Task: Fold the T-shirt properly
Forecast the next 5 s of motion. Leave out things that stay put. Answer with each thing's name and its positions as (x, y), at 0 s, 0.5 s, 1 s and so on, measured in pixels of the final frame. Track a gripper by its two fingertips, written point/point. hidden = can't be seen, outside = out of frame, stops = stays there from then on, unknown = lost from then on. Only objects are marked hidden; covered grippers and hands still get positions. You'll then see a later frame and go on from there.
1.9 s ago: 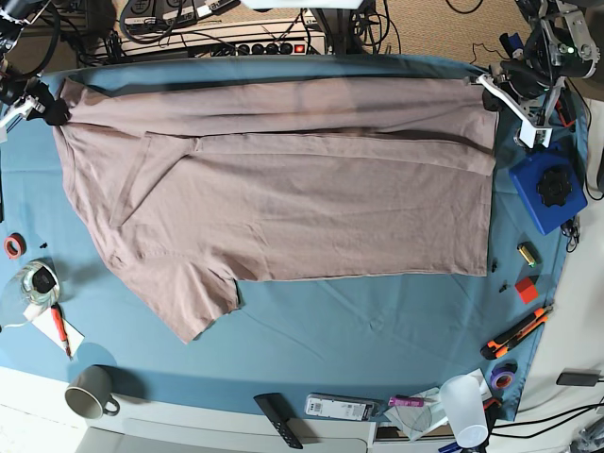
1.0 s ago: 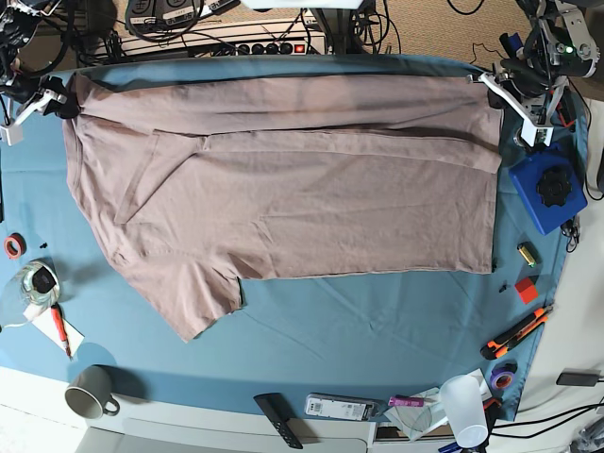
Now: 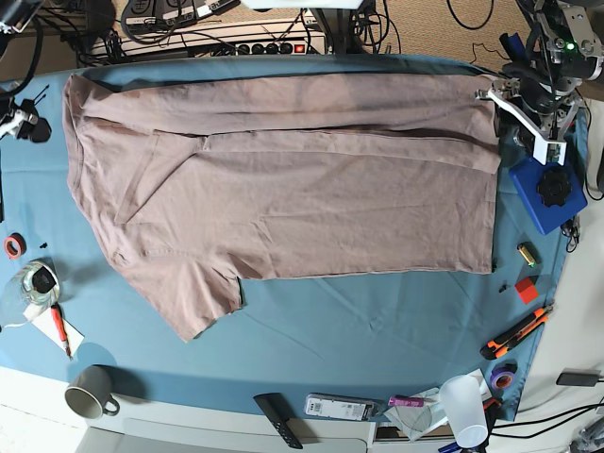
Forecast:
robot's left gripper: (520, 138)/(498, 137) (482, 129)/(481, 129) (435, 131)/(435, 131) (425, 131)/(425, 131) (425, 147)/(425, 146) (427, 169)/(426, 169) (430, 192)/(430, 192) (437, 200)/(425, 196) (436, 192)/(423, 188) stops
robot's right gripper: (53, 127)/(44, 125) (43, 173)/(35, 171) (43, 175)/(35, 173) (43, 175)/(35, 173) (43, 175)/(35, 173) (43, 175)/(35, 173) (35, 196)/(28, 194) (52, 252)/(36, 251) (108, 249)/(91, 249) (153, 243)/(135, 245) (138, 230)/(137, 230)

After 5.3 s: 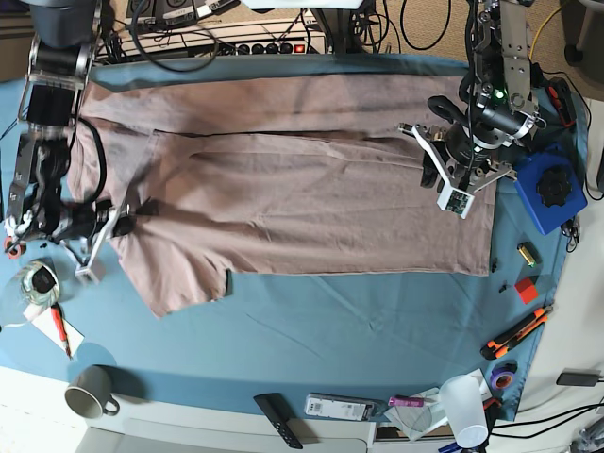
robot's left gripper: (436, 193)/(423, 188) (436, 193)/(423, 188) (435, 193)/(422, 188) (431, 184)/(418, 179) (431, 185)/(418, 180) (431, 194)/(418, 189) (451, 252)/(426, 245) (495, 281)/(472, 276) (483, 260)/(463, 257) (464, 258)/(462, 258) (467, 270)/(465, 270)
robot's right gripper: (130, 222)/(129, 222) (143, 176)/(142, 176) (137, 188)/(127, 194) (110, 247)/(92, 253) (135, 240)/(118, 239) (168, 242)/(152, 241) (169, 239)/(153, 238) (168, 239)/(152, 238) (168, 238)/(152, 238) (160, 235)/(158, 235) (150, 262)/(148, 262)

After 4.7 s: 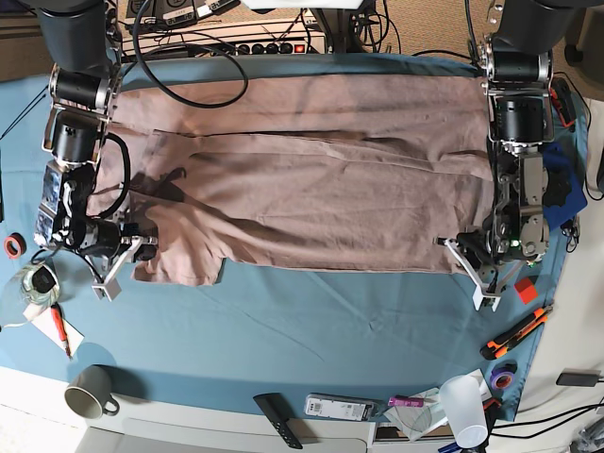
dusty pink T-shirt: (284, 175) (280, 180) (279, 179) (278, 169) (278, 159) (278, 150) (278, 143) (278, 139) (279, 135) stops
robot's left gripper: (465, 259)/(463, 259) (463, 269)/(461, 269) (479, 274)/(477, 275) (479, 251)/(478, 252) (476, 221)/(475, 221) (476, 211)/(475, 211) (476, 194)/(474, 193) (487, 177)/(485, 177) (484, 161)/(483, 161) (484, 150)/(483, 150) (490, 151)/(488, 150)
robot's right gripper: (155, 239)/(154, 239) (146, 283)/(145, 283) (130, 286)/(129, 287) (115, 258)/(113, 258) (122, 225)/(120, 226) (98, 201)/(97, 201) (103, 177)/(102, 177) (93, 160)/(92, 161) (99, 129)/(98, 129) (119, 116)/(118, 116) (119, 112)/(118, 113)

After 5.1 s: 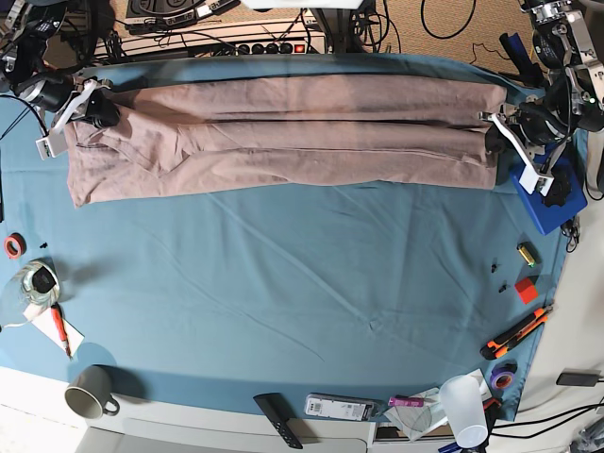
robot's left gripper: (490, 151)/(488, 150) (501, 153)/(479, 149) (510, 162)/(485, 154) (515, 162)/(485, 153) (517, 159)/(488, 153) (517, 159)/(487, 154) (511, 159)/(482, 154) (515, 157)/(486, 151) (506, 144)/(480, 140) (487, 140)/(471, 138) (476, 177)/(473, 176)
robot's right gripper: (119, 112)/(118, 113) (129, 119)/(120, 122) (68, 147)/(54, 149) (68, 146)/(51, 148) (69, 145)/(52, 147) (69, 145)/(52, 147) (77, 140)/(59, 142) (123, 121)/(105, 124) stops

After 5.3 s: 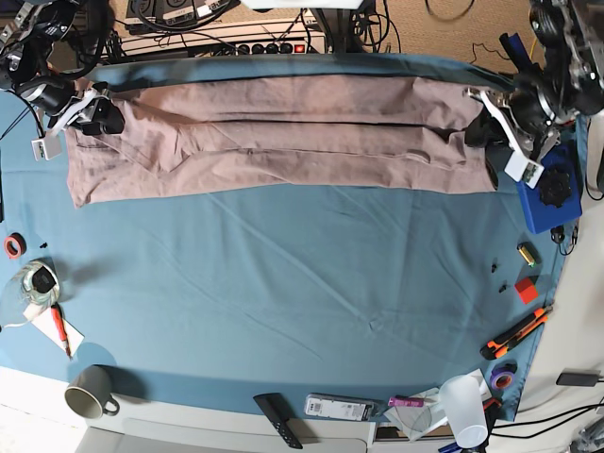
dusty pink T-shirt: (279, 135) (257, 136) (234, 137) (216, 137) (212, 137) stops
robot's left gripper: (472, 147)/(469, 146) (422, 150)/(419, 147) (326, 154)/(323, 151) (242, 146)/(239, 143) (229, 150)/(226, 147) (217, 150)/(197, 122) (248, 154)/(232, 138) (244, 126)/(228, 110) (230, 123)/(215, 106) stops
robot's right gripper: (125, 120)/(107, 123) (124, 118)/(105, 121) (123, 122)/(104, 125) (119, 123)/(100, 125) (119, 125)/(100, 127) (119, 125)/(100, 128) (79, 144)/(62, 143) (66, 139)/(48, 139) (64, 145)/(50, 139) (90, 148)/(82, 142) (119, 144)/(112, 141)

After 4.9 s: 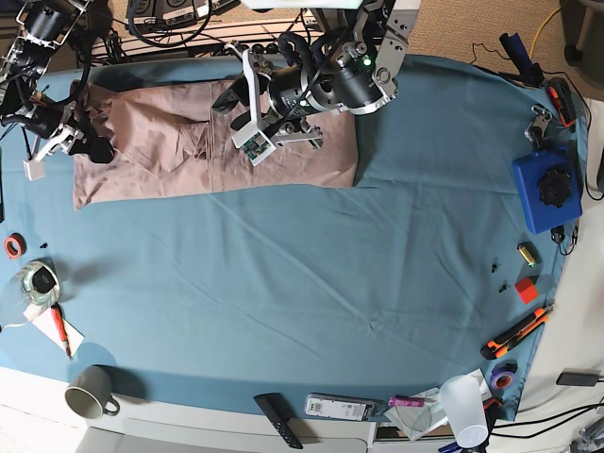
dusty pink T-shirt: (215, 138) (197, 153) (187, 158) (178, 162) (181, 163) (202, 157) (205, 153) (204, 152) (202, 152) (204, 149) (209, 145)
robot's left gripper: (229, 125)/(214, 108) (229, 125)/(214, 108) (260, 148)/(242, 134) (333, 167)/(310, 159) (395, 150)/(372, 144) (424, 156)/(400, 154) (423, 157)/(400, 155) stops
robot's right gripper: (120, 146)/(110, 142) (103, 171)/(101, 171) (55, 202)/(53, 201) (75, 203)/(73, 204) (120, 194)/(118, 195) (196, 162)/(194, 165) (208, 150)/(200, 159) (208, 162)/(199, 174) (158, 153)/(150, 159) (234, 110)/(229, 117) (217, 136)/(211, 144)

